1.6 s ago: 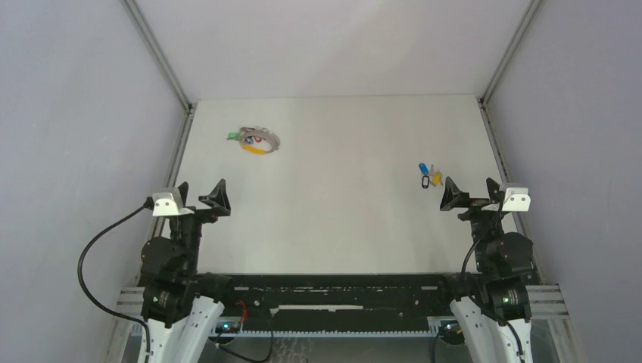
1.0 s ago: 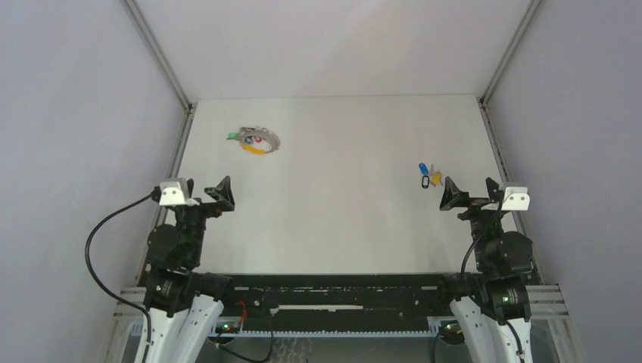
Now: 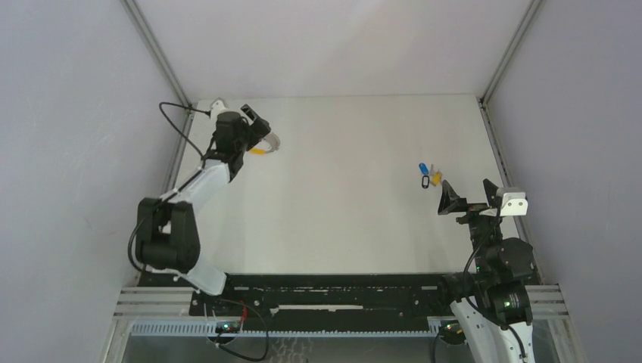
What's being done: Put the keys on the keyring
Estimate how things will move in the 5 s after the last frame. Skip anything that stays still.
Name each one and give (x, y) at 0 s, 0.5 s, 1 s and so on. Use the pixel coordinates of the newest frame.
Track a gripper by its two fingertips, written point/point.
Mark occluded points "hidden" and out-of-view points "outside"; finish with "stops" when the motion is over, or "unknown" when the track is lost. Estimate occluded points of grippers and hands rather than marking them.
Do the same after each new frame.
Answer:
large metal keyring with yellow grip and tagged keys: (257, 140) (258, 142) (259, 143) (279, 169) (302, 209) (300, 215) (299, 215) (302, 217) (308, 221) (309, 221) (300, 220)
robot's left gripper: (247, 139)/(265, 123) (258, 140)/(272, 124) (270, 147)/(281, 135) (294, 175)/(305, 167) (304, 225)/(318, 222) (272, 218)/(290, 214) (275, 204)/(287, 204) (283, 209)/(288, 210) (294, 212)/(297, 213) (294, 209)/(297, 210) (285, 212)/(288, 212)
robot's right gripper: (445, 180)/(483, 178) (445, 180)/(484, 179) (446, 180)/(484, 179) (445, 181)/(484, 179) (440, 183)/(478, 179) (416, 177)/(450, 169) (393, 185)/(420, 178) (380, 194)/(406, 184) (349, 208)/(370, 196) (327, 209)/(341, 202) (329, 210)/(338, 204)

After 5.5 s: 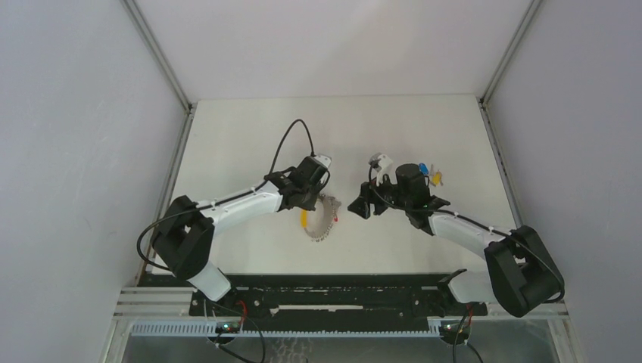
large metal keyring with yellow grip and tagged keys: (319, 216) (314, 218) (308, 221) (304, 224) stops
robot's left gripper: (307, 201)/(310, 202) (297, 211)/(299, 212) (286, 207)/(297, 211) (290, 221)/(300, 222) (302, 220)/(307, 220) stops
robot's right gripper: (348, 207)/(359, 199) (341, 220)/(352, 209) (339, 223)/(348, 212) (333, 229)/(339, 219) (319, 226)/(322, 219) (317, 224)/(319, 220) stops

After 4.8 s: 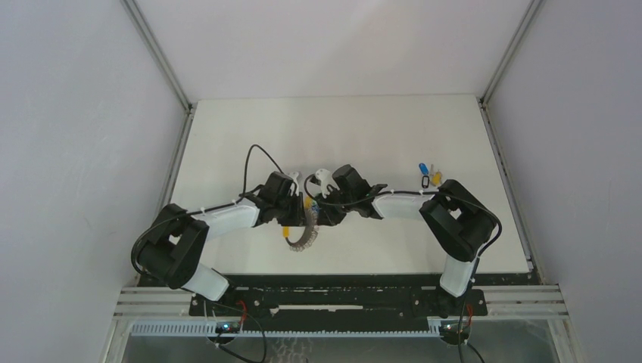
large metal keyring with yellow grip and tagged keys: (301, 224) (301, 224) (301, 224) (301, 223) (303, 221) (310, 217) (312, 215) (310, 216) (309, 216) (309, 210) (314, 201)
robot's left gripper: (304, 223)/(307, 223) (304, 223)/(307, 223) (304, 224)/(307, 223) (303, 223)/(306, 223) (295, 211)/(301, 210) (293, 207)/(304, 206) (299, 221)/(313, 223) (305, 216)/(314, 217) (310, 217)/(313, 217) (305, 209)/(308, 211) (312, 202)/(315, 205)
robot's right gripper: (317, 222)/(319, 221) (317, 221)/(318, 220) (316, 222)/(318, 221) (314, 223)/(314, 222) (312, 210)/(313, 209) (315, 201)/(316, 201) (314, 202)/(314, 202) (312, 204)/(312, 203) (312, 205)/(312, 205) (328, 200)/(332, 196) (337, 191)/(341, 187)

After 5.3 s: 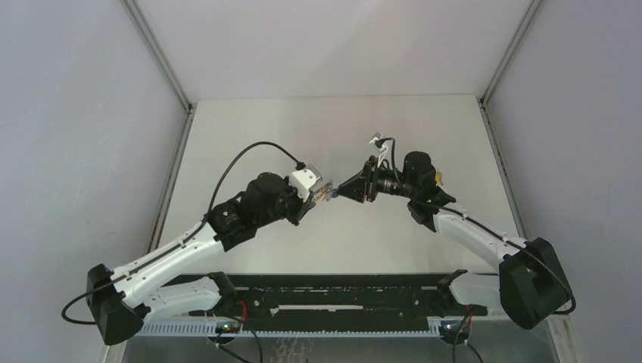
robot's right gripper: (336, 190)/(338, 187) (333, 189)/(335, 186) (332, 191)/(334, 188) (331, 193)/(333, 191) (332, 193)/(332, 193) (334, 190)/(334, 190) (330, 187)/(331, 186) (326, 189)/(326, 189) (326, 184)/(326, 184) stops

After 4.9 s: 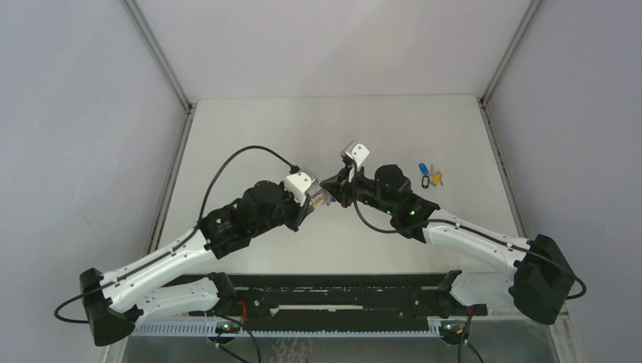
robot's right gripper: (320, 183)/(321, 183) (324, 194)/(325, 191) (329, 202)/(331, 197) (325, 206)/(327, 202) (327, 202)/(328, 198) (324, 203)/(326, 200) (322, 203)/(323, 202) (324, 202)/(324, 202) stops

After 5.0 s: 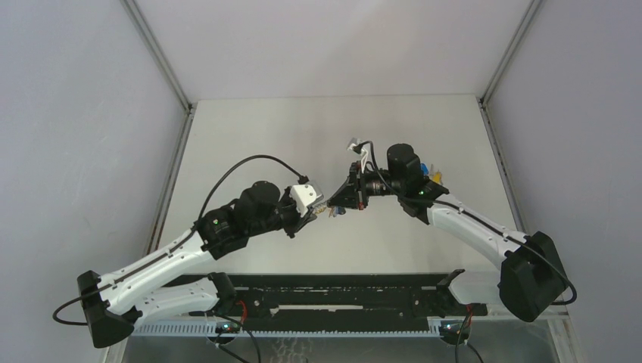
large metal keyring with yellow grip and tagged keys: (321, 210) (324, 209) (326, 211) (328, 213) (330, 215) (332, 217) (332, 218) (326, 220) (333, 222) (333, 223) (328, 228)
robot's left gripper: (314, 213)/(316, 216) (317, 214)/(318, 217) (320, 213)/(323, 216) (314, 206)/(325, 216) (306, 188)/(313, 198) (315, 191)/(319, 200) (322, 197)/(324, 202) (326, 199)/(326, 201) (328, 203)/(328, 204) (328, 204)/(328, 204) (325, 216)/(325, 216)
robot's right gripper: (328, 202)/(328, 201) (327, 198)/(328, 198) (326, 196)/(326, 196) (325, 203)/(325, 202) (327, 196)/(327, 196) (329, 196)/(329, 196) (329, 196)/(329, 195) (327, 199)/(327, 198) (326, 200)/(326, 199) (326, 203)/(326, 202) (333, 216)/(333, 208)

